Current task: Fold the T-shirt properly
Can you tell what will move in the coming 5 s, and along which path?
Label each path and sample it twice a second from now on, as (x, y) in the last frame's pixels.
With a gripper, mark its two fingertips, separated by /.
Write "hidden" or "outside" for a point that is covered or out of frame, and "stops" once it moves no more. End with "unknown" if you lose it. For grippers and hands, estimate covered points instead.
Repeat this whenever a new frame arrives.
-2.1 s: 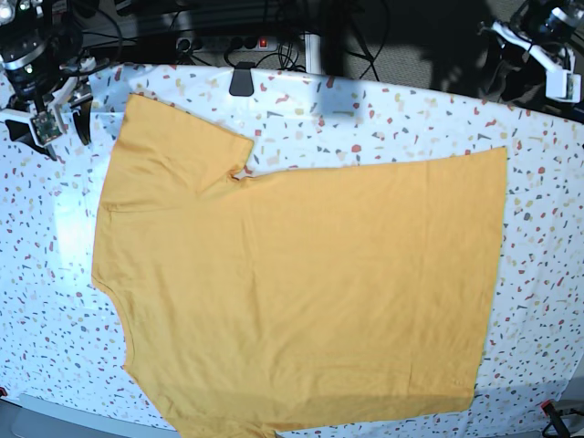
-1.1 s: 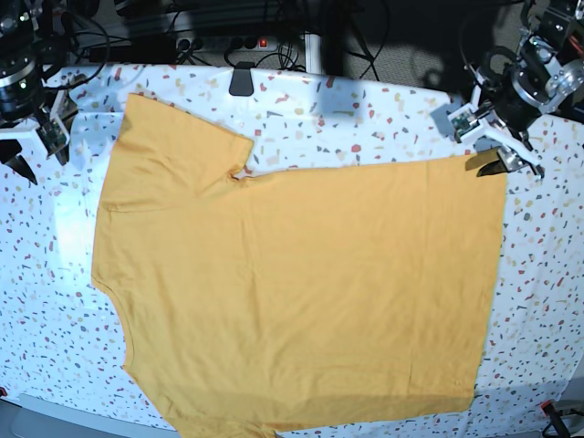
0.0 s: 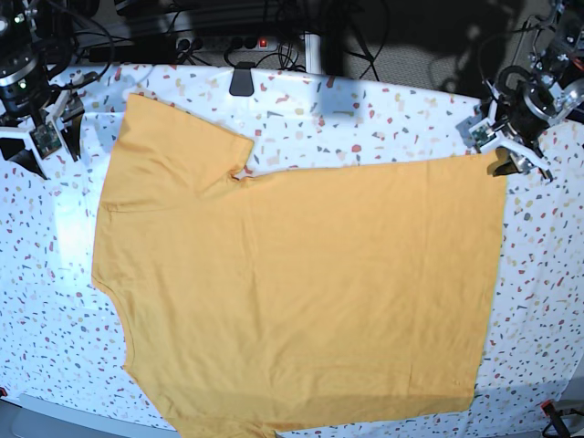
robot's left gripper: (493, 172)/(481, 150) (487, 160)/(487, 160) (498, 160)/(487, 138) (494, 168)/(483, 146) (496, 159)/(495, 157) (491, 169)/(490, 167) (488, 169)/(487, 167) (488, 169)/(487, 168) (488, 169)/(487, 168) (485, 169)/(484, 168) (484, 172)/(483, 170)
robot's right gripper: (89, 156)/(63, 175) (154, 80)/(139, 108) (183, 80)/(169, 110) (182, 87)/(168, 117) (184, 87)/(170, 116) (162, 99)/(147, 126) (148, 87)/(136, 112) (150, 103)/(138, 129) (160, 93)/(153, 116) (164, 101)/(164, 103) (166, 131)/(165, 132)

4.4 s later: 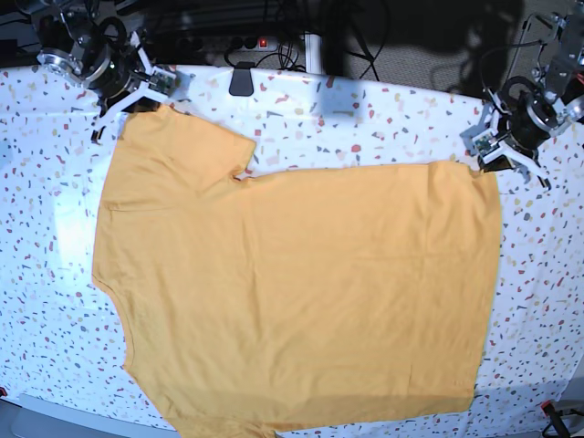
yellow T-shirt: (288, 283) (289, 290) (290, 297) (292, 310) (295, 323) (295, 330) stops
robot's left gripper: (486, 169)/(485, 168) (484, 170)/(483, 169) (488, 215)/(487, 213) (494, 258)/(493, 256) (493, 285)/(492, 284) (485, 309)/(484, 308) (493, 309)/(492, 308) (496, 308)/(495, 307) (496, 308)/(494, 307) (495, 307)/(494, 306) (518, 320)/(496, 315)
robot's right gripper: (158, 102)/(158, 103) (171, 116)/(170, 117) (151, 184)/(150, 185) (132, 250)/(131, 251) (109, 299)/(108, 300) (138, 357)/(137, 357) (158, 372)/(157, 373) (160, 353)/(159, 354) (172, 369)/(142, 388) (186, 378)/(154, 396) (190, 371)/(158, 381)

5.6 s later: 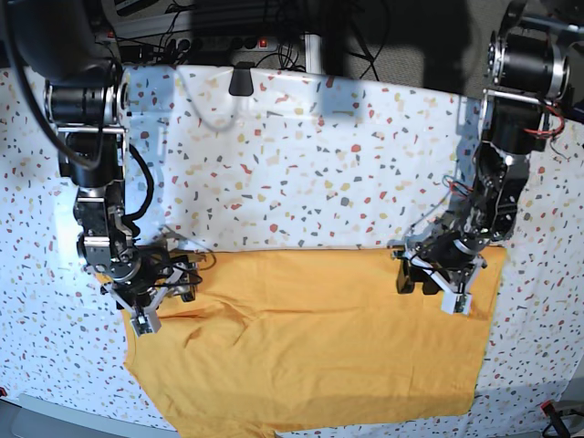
yellow T-shirt: (297, 334) (297, 332) (290, 322) (283, 310) (276, 303) (273, 293) (274, 285) (274, 285) (273, 275) (262, 238) (257, 215)
robot's left gripper: (425, 293)/(403, 291) (429, 275)/(408, 273) (424, 262)/(403, 258) (426, 249)/(404, 242) (443, 285)/(420, 279) (440, 243)/(418, 238) (433, 218)/(411, 212) (433, 218)/(410, 212) (430, 208)/(407, 201) (428, 162)/(405, 154) (423, 130)/(398, 121)
robot's right gripper: (196, 305)/(166, 313) (193, 266)/(163, 274) (195, 234)/(165, 245) (177, 209)/(145, 219) (178, 202)/(147, 211) (151, 177)/(119, 184) (136, 166)/(104, 175) (140, 226)/(108, 234) (153, 185)/(123, 197) (127, 139)/(97, 150) (98, 115)/(67, 125)

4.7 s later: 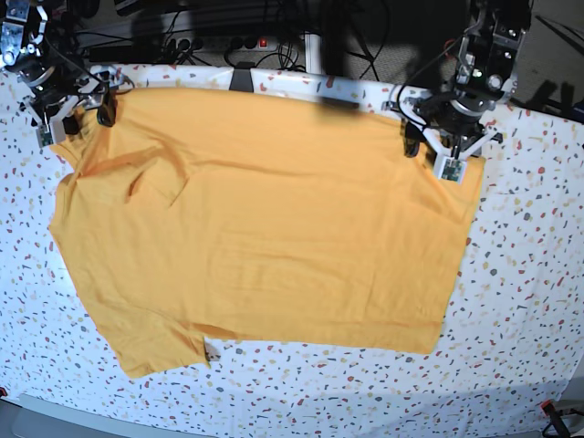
yellow T-shirt: (258, 224) (255, 209) stops
robot's left gripper: (427, 149)/(403, 140) (424, 129)/(399, 119) (431, 130)/(406, 121) (436, 161)/(410, 151) (451, 289)/(422, 279) (475, 431)/(443, 425) (478, 426)/(454, 423) (474, 302)/(455, 307) (464, 294)/(446, 299) (439, 309)/(420, 312) (487, 320)/(466, 324)
robot's right gripper: (113, 117)/(83, 127) (98, 112)/(67, 123) (99, 113)/(68, 124) (102, 134)/(69, 148) (101, 206)/(66, 218) (87, 283)/(51, 292) (85, 293)/(49, 302) (98, 278)/(64, 288) (102, 271)/(69, 282) stops

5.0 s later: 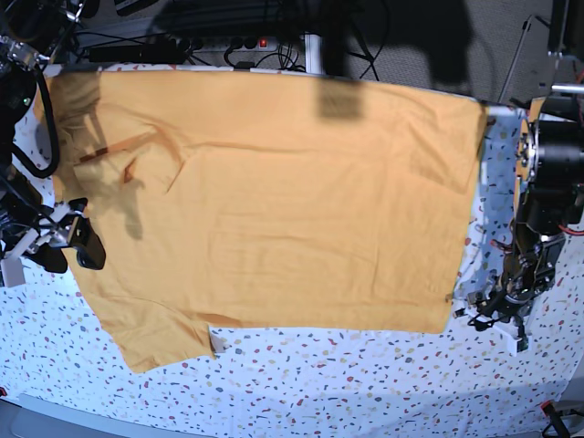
yellow T-shirt: (255, 205) (255, 205) (255, 205) (255, 205) (255, 205) (255, 205) (255, 205) (255, 207) (254, 200) (253, 188) (252, 175)
robot's left gripper: (487, 320)/(466, 324) (442, 300)/(422, 302) (441, 304)/(423, 306) (433, 306)/(432, 306) (434, 305)/(433, 306) (433, 305)/(432, 305) (433, 305)/(432, 305) (429, 313)/(428, 313) (445, 295)/(444, 295) (442, 290)/(441, 290) (439, 255)/(438, 255)
robot's right gripper: (103, 270)/(70, 282) (120, 264)/(87, 274) (120, 264)/(87, 274) (94, 283)/(62, 286) (88, 299)/(62, 295) (111, 287)/(84, 284) (102, 271)/(100, 271) (97, 285)/(96, 285) (97, 267)/(96, 267) (72, 251)/(71, 252) (74, 224)/(73, 225)

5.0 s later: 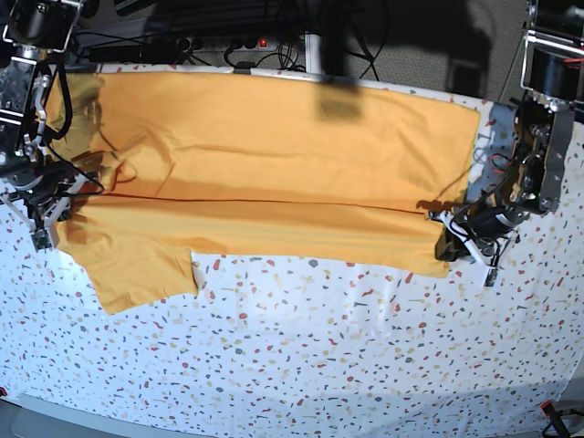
robot's left gripper: (439, 255)/(438, 255) (456, 227)/(437, 220) (453, 260)/(434, 254) (443, 258)/(424, 254) (433, 258)/(431, 257) (428, 259)/(427, 259) (428, 258)/(427, 258) (425, 264)/(423, 263) (421, 270)/(420, 270) stops
robot's right gripper: (74, 224)/(73, 225) (87, 201)/(58, 210) (90, 247)/(61, 253) (92, 298)/(63, 301) (85, 319)/(60, 321) (106, 304)/(85, 302) (127, 284)/(112, 284) (119, 317)/(119, 317) (115, 309)/(88, 313) (98, 267)/(73, 264) (106, 275)/(98, 274)

